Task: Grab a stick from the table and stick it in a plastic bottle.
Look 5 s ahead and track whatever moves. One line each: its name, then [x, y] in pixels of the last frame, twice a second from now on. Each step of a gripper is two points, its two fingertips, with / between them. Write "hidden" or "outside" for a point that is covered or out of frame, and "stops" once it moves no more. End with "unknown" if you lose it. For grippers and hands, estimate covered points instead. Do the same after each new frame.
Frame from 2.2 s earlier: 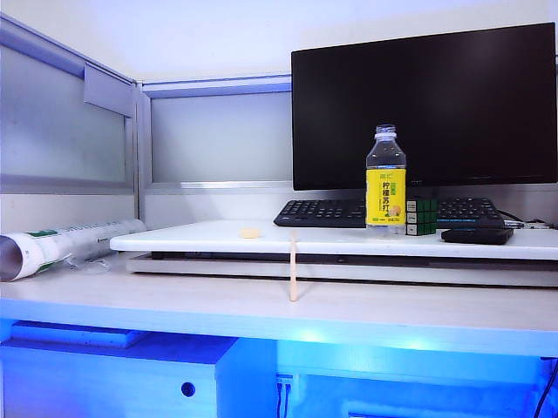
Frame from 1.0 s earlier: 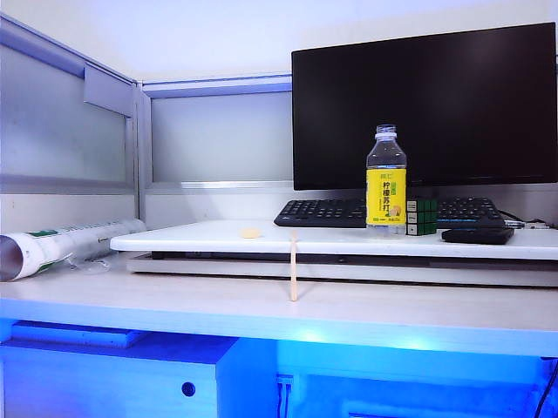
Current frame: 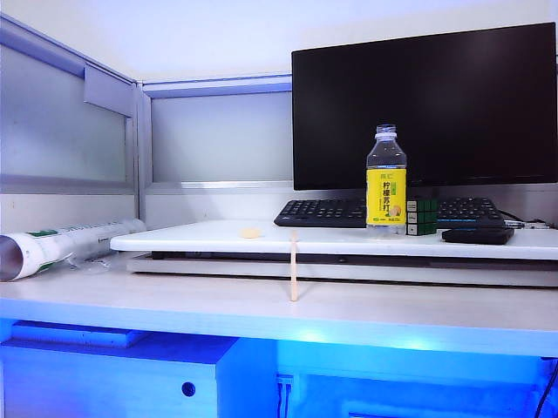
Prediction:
thin wooden stick: [294, 266] [294, 266] [294, 266] [294, 266] [294, 266] [294, 266] [291, 260] [289, 203] [300, 123] [322, 65] [357, 48]
robot's left gripper: [1, 174]/[1, 174] [2, 154]/[2, 154] [3, 145]/[3, 145] [3, 119]/[3, 119] [3, 119]/[3, 119] [3, 119]/[3, 119] [3, 119]/[3, 119] [3, 107]/[3, 107] outside outside outside
robot's right gripper: outside [434, 8]/[490, 66] [338, 134]/[392, 177] [271, 231]/[320, 262] [261, 249]/[309, 280] [267, 250]/[300, 270] [283, 268]/[285, 270] [277, 203]/[280, 204] [286, 112]/[289, 113] [313, 52]/[316, 52] [348, 47]/[350, 48]

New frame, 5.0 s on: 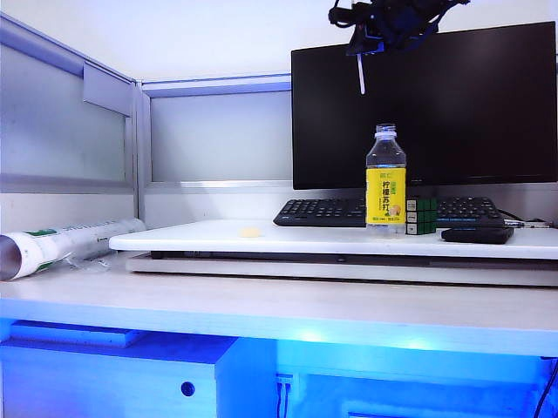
thin wooden stick: [357, 48] [368, 54] [377, 69] [378, 94] [384, 135] [386, 170] [384, 194] stops
robot's right gripper: [348, 47]/[350, 48] [368, 54]/[371, 54] [367, 79]/[369, 79] [368, 85]/[370, 85] [371, 91]/[374, 91] [366, 92]/[379, 92] [390, 46]/[392, 46] [428, 18]/[431, 17] [501, 32]/[504, 32] [554, 69]/[556, 70] outside

